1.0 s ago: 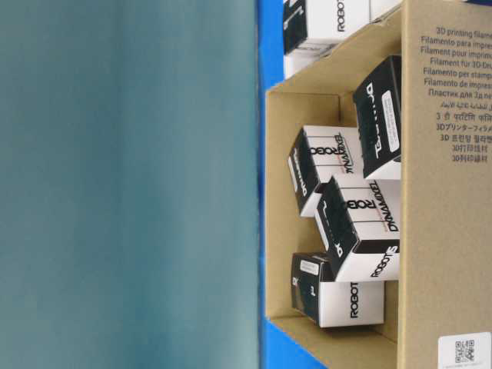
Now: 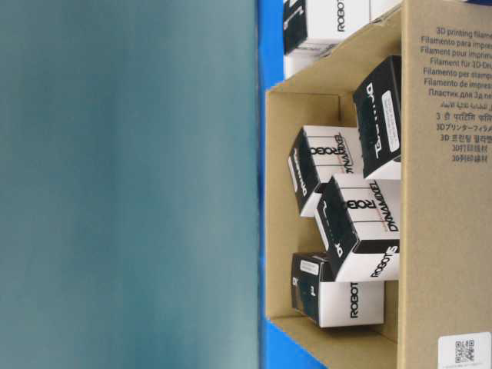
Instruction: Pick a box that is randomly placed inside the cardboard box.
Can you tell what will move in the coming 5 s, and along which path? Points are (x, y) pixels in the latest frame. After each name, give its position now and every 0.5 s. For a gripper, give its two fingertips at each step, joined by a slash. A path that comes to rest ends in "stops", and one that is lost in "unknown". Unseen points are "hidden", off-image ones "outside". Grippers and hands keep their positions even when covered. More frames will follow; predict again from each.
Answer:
black and white Dynamixel box: (362, 228) (362, 228) (362, 228) (362, 228) (362, 228) (362, 228) (361, 230) (263, 198) (145, 141) (236, 79) (328, 18)
black robot gripper: outside (128, 108)/(123, 111) (150, 183)/(145, 186) (206, 245)/(195, 253) (285, 225)/(260, 249) (344, 213)/(305, 245) (375, 217)/(332, 247) (278, 192)/(249, 210) (144, 141)/(134, 144) (232, 77)/(217, 81) (319, 14)/(299, 17)

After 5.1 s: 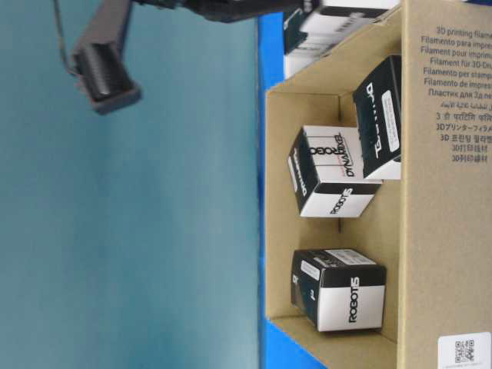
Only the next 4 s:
black and white Dynamixel box: (347, 5) (367, 6) stops
black robot gripper: (338, 0)/(317, 4) (353, 0)/(330, 4) (309, 3)/(293, 9) (130, 20)/(128, 35) outside outside outside outside outside

